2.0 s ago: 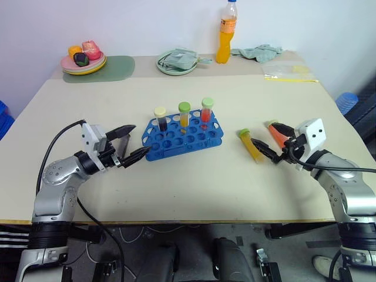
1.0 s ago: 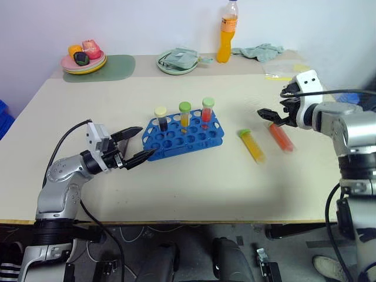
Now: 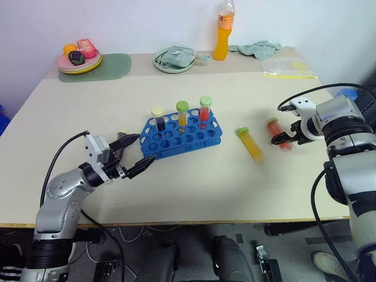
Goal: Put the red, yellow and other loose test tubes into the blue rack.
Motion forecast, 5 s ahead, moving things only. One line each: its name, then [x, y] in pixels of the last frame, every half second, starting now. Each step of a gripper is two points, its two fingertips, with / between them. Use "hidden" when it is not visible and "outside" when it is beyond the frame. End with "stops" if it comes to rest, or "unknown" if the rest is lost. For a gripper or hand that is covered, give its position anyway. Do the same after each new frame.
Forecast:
red test tube with green cap: [280, 135] [269, 101] [253, 86] [218, 112] [206, 118] stops
left gripper: [140, 135]/[156, 156] [137, 131]/[154, 153] [135, 128]/[153, 149] [136, 125]/[154, 146] [135, 124]/[154, 146] [135, 126]/[153, 148] [132, 126]/[150, 148] [133, 127]/[151, 148] [135, 128]/[152, 149] stops
right gripper: [271, 142]/[285, 135] [259, 111]/[274, 107] [241, 97]/[257, 96] [211, 119]/[224, 116] [200, 124]/[211, 120] [197, 122]/[209, 118] [196, 128]/[216, 118] [195, 124]/[215, 113] [195, 120]/[214, 109] [188, 113]/[207, 102] [197, 109]/[207, 105]

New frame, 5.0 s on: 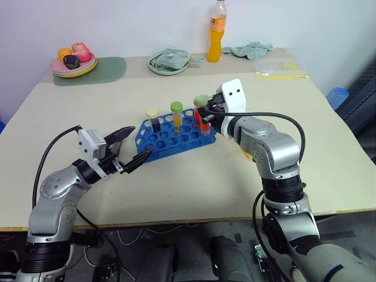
red test tube with green cap: [204, 116] [208, 122] [209, 129] [208, 129] [210, 129] [211, 129] [209, 129] [208, 129] [208, 129] [205, 129] [204, 129]
yellow test tube with green cap: [245, 143] [245, 143] [247, 143] [245, 143] [248, 144] [248, 144] [247, 131] [251, 75] [202, 98] [171, 121] [179, 120]
left gripper: [136, 127]/[154, 149] [136, 126]/[154, 147] [135, 125]/[154, 147] [139, 127]/[156, 150] [139, 133]/[157, 155] [139, 136]/[159, 156] [138, 135]/[158, 155] [136, 129]/[157, 151] [135, 126]/[153, 149] [125, 137]/[142, 161] [125, 140]/[143, 163]
right gripper: [197, 109]/[207, 105] [203, 116]/[216, 113] [202, 126]/[220, 115] [233, 127]/[251, 116] [239, 147]/[252, 140] [244, 156]/[257, 147] [246, 142]/[254, 137] [237, 88]/[253, 89] [189, 111]/[206, 107] [164, 132]/[178, 125] [172, 129]/[184, 123]

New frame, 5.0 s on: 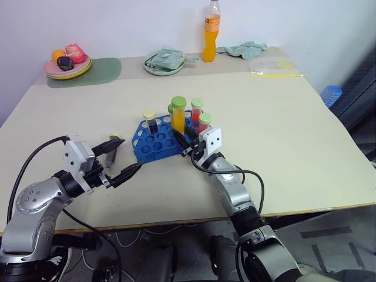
yellow test tube with green cap: [179, 120] [177, 125] [180, 126] [178, 126] [182, 134] [182, 134] [186, 134] stops
dark brown test tube with cream cap: [112, 150] [112, 150] [112, 150] [111, 150] [112, 150] [113, 149] [117, 149] [116, 149] [114, 147] [109, 138] [98, 117]
left gripper: [125, 140]/[143, 163] [126, 139]/[143, 162] [126, 137]/[144, 160] [126, 136]/[145, 159] [127, 136]/[146, 158] [108, 141]/[129, 160] [87, 134]/[110, 140] [108, 145]/[117, 150] [113, 148]/[121, 152] [108, 144]/[114, 147] [98, 127]/[103, 131]
right gripper: [172, 129]/[184, 123] [171, 134]/[183, 129] [175, 135]/[186, 130] [172, 135]/[184, 129] [169, 140]/[189, 127] [190, 151]/[204, 128] [191, 166]/[196, 134] [183, 166]/[189, 134] [183, 163]/[190, 133] [183, 162]/[190, 131] [185, 160]/[193, 131]

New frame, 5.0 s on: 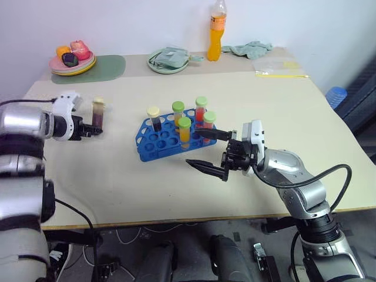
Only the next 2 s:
dark brown test tube with cream cap: [98, 117] [121, 109] [157, 130] [168, 133] [166, 138]
left gripper: [98, 127]/[103, 131] [121, 119]/[133, 126] [152, 135]/[162, 145] [162, 137]/[173, 146] [159, 135]/[178, 150]
right gripper: [185, 160]/[193, 131] [198, 157]/[208, 129] [198, 152]/[209, 123] [198, 149]/[209, 121] [198, 147]/[210, 118]

